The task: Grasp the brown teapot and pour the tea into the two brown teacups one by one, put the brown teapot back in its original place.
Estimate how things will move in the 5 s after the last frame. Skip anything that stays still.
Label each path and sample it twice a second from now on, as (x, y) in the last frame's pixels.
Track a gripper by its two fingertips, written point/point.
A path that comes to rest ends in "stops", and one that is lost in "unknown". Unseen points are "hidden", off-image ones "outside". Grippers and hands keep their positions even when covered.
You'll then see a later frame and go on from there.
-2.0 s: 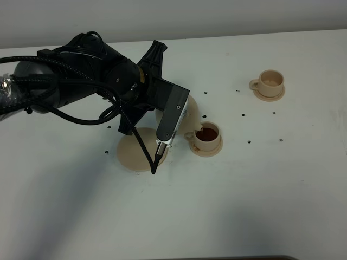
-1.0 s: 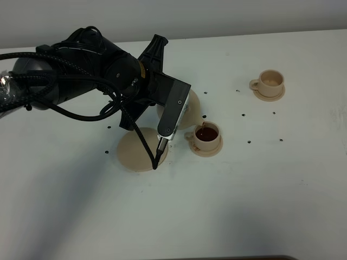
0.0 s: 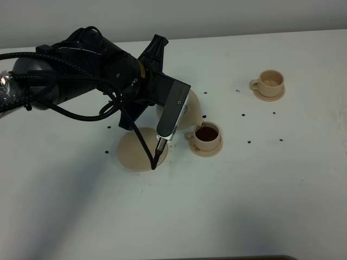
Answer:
brown teapot: (178, 108) (178, 108) (179, 107) (185, 98) (186, 91) (183, 101) (180, 109) (178, 110) (176, 112) (179, 89) (194, 74)
black robot gripper: (164, 94)/(167, 89) (164, 94)/(167, 89) (164, 94)/(166, 89) (167, 90)/(166, 85) (168, 88)/(165, 83) (166, 100)/(163, 95) (163, 108)/(160, 103) (161, 109)/(158, 104) (160, 111)/(156, 106) (161, 88)/(158, 83) (174, 71)/(172, 66)

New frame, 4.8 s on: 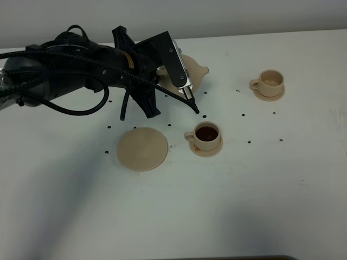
brown teapot: (182, 75) (206, 72) (227, 70) (235, 68) (243, 64) (246, 62) (243, 60) (245, 60) stops
black robot gripper: (162, 74)/(159, 68) (188, 68)/(187, 63) (209, 65)/(208, 59) (217, 62)/(217, 56) (225, 58)/(224, 53) (230, 55)/(229, 50) (227, 52)/(227, 47) (230, 51)/(229, 46) (234, 52)/(234, 47) (234, 51)/(235, 46) (235, 50)/(236, 45)

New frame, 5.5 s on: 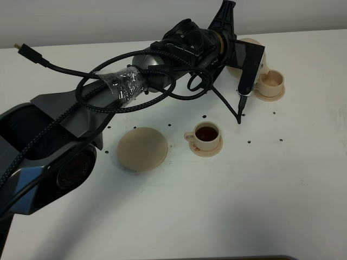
brown teapot: (246, 58) (247, 55) (248, 52) (249, 51) (250, 49) (251, 48) (253, 47) stops
black robot gripper: (235, 48)/(237, 43) (237, 46)/(239, 41) (238, 44)/(240, 39) (239, 43)/(242, 38) (240, 42)/(242, 37) (241, 41)/(243, 36) (242, 40)/(245, 35) stops

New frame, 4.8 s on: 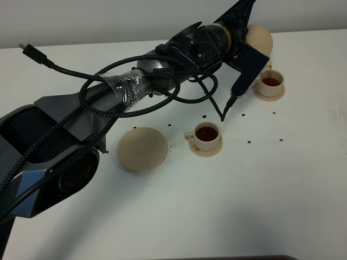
brown teapot: (253, 45) (253, 45) (253, 45) (253, 45) (254, 45) (258, 43) (259, 43) (247, 48) (233, 54) (229, 62) (228, 73)
black robot gripper: (243, 38)/(247, 34) (243, 38)/(247, 34) (243, 38)/(247, 34) (244, 38)/(247, 34) (244, 37)/(248, 34) (246, 37)/(249, 32) (245, 38)/(247, 32) (234, 46)/(234, 41) (221, 55)/(218, 51) (217, 65)/(213, 62) (218, 75)/(214, 72)

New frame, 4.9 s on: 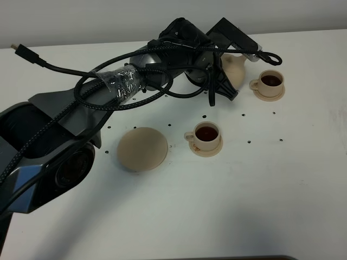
brown teapot: (228, 71) (227, 80) (230, 53) (198, 76) (167, 103) (144, 131) (135, 141) (132, 141) (135, 144) (137, 145) (136, 148)
black robot gripper: (218, 74)/(214, 70) (217, 83)/(213, 79) (218, 56)/(214, 53) (183, 80)/(178, 77) (149, 109)/(145, 105) (125, 137)/(121, 134) (116, 148)/(112, 144) (114, 148)/(109, 145) (116, 152)/(112, 148) (119, 153)/(115, 149) (120, 155)/(113, 150)

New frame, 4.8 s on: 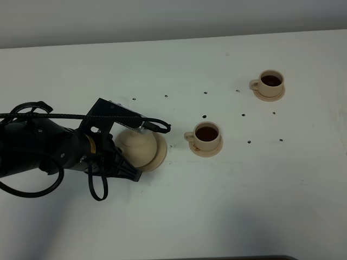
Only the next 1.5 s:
black robot gripper: (118, 154)/(114, 151) (122, 156)/(112, 148) (125, 157)/(109, 146) (127, 158)/(108, 145)

